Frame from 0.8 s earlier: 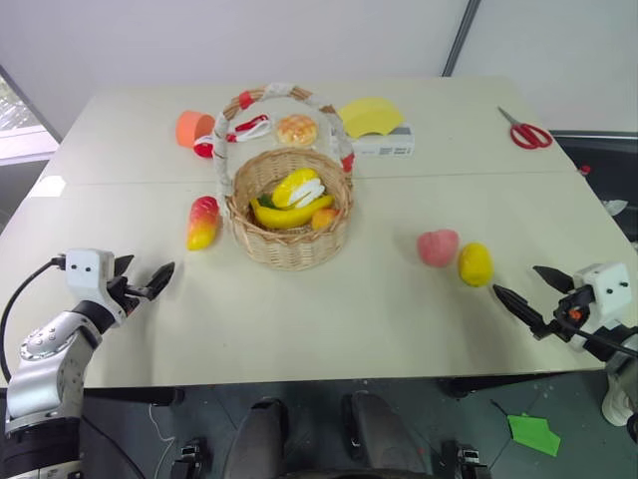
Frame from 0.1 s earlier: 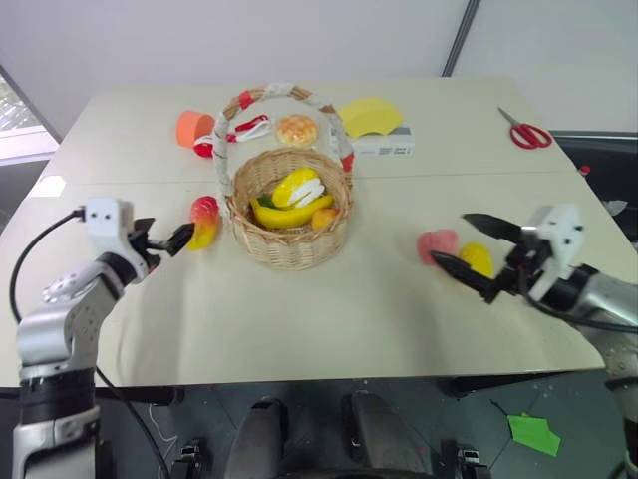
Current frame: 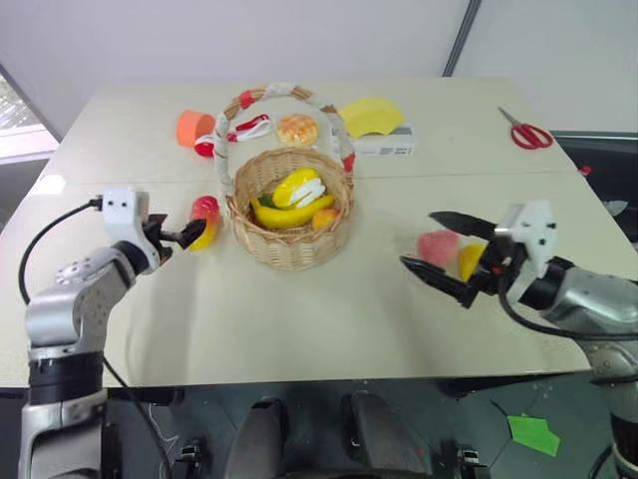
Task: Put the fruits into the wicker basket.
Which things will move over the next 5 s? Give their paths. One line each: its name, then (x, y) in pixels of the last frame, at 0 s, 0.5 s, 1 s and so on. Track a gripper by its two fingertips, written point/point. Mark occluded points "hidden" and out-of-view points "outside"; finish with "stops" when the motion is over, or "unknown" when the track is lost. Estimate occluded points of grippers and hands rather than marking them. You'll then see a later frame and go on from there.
red-yellow mango: (203, 223) (203, 223) (242, 201) (281, 180) (309, 202) (294, 211) (279, 220) (265, 216) (266, 216) (262, 215) (256, 215)
pink peach: (438, 247) (438, 247) hidden hidden hidden hidden (417, 230) (381, 220) (332, 207) (294, 197) hidden
left gripper: (167, 215)/(206, 220) (195, 210)/(227, 221) (235, 189)/(264, 207) (274, 169)/(300, 194) (304, 163)/(330, 201) (302, 181)/(325, 222) (300, 199)/(320, 244) (284, 198)/(307, 239) (308, 200)/(333, 243) (339, 205)/(362, 249) (352, 207)/(372, 252)
right gripper: (399, 256)/(428, 215) (349, 283)/(371, 236) (345, 275)/(367, 228) (341, 267)/(364, 221) (360, 253)/(386, 213) (380, 248)/(404, 216) (401, 242)/(423, 219) (405, 237)/(429, 217) (434, 236)/(469, 221) (460, 242)/(503, 235) (457, 255)/(491, 246)

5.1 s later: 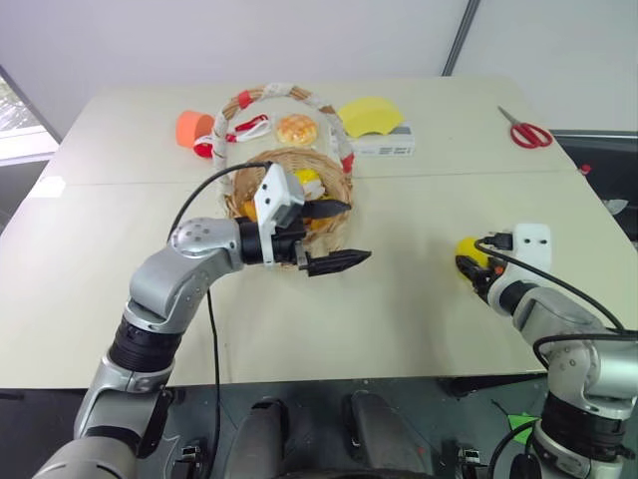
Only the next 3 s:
red-yellow mango: (256, 215) (256, 215) (263, 213) (259, 212) (259, 200) (393, 166) (436, 159)
pink peach: hidden (286, 200) (293, 197) (288, 197) (290, 195) (429, 170) (486, 171)
yellow lemon: (474, 258) (332, 188) (317, 218) (306, 230) (301, 223) (440, 197) (486, 196)
wicker basket: (288, 194) (288, 194) (288, 194) (288, 194) (291, 183) (432, 160) (478, 159)
yellow banana: hidden (291, 215) (291, 215) (291, 215) (297, 208) (427, 184) (467, 182)
yellow pastry with white cream: (298, 189) (298, 189) (298, 189) (298, 189) (303, 183) (434, 163) (472, 163)
left gripper: (352, 207)/(372, 252) (262, 187)/(288, 223) (252, 189)/(282, 225) (257, 188)/(288, 222) (265, 187)/(296, 220) (284, 186)/(313, 218) (277, 186)/(306, 216)
right gripper: (456, 256)/(487, 246) (319, 205)/(344, 178) (302, 213)/(333, 175) (313, 192)/(350, 166) (340, 165)/(360, 159) (484, 162)/(497, 157) (539, 167)/(570, 163)

